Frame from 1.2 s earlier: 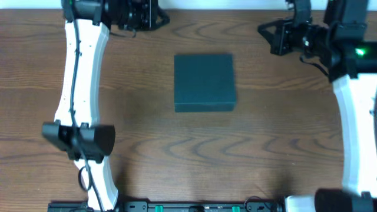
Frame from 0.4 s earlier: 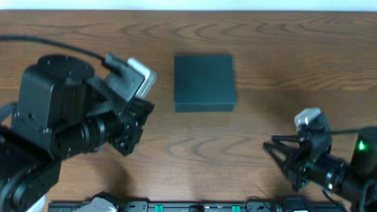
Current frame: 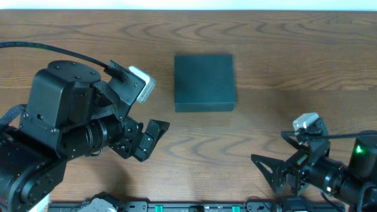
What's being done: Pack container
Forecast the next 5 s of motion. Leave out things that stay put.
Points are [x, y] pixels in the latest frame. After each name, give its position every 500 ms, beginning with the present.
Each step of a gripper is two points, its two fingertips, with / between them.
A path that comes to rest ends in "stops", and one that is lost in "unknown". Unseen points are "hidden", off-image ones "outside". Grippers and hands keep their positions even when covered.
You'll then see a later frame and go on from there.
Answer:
left gripper: [169, 124]/[126, 90] [169, 124]/[126, 90] [161, 108]/[114, 81] [134, 111]/[85, 105] [118, 129]/[70, 135] [121, 133]/[75, 143] [120, 129]/[76, 140] [115, 128]/[72, 141] stops
right gripper: [252, 156]/[281, 134] [251, 156]/[281, 134] [251, 156]/[281, 134] [251, 156]/[281, 134] [251, 156]/[281, 134] [251, 156]/[281, 134] [251, 156]/[281, 134] [251, 156]/[281, 134] [251, 156]/[281, 134] [255, 162]/[289, 138] [244, 152]/[274, 133]

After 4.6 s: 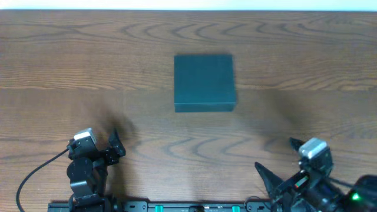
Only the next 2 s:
right gripper: [256, 163]/[290, 139] [241, 150]/[271, 132] [240, 147]/[269, 131] stops

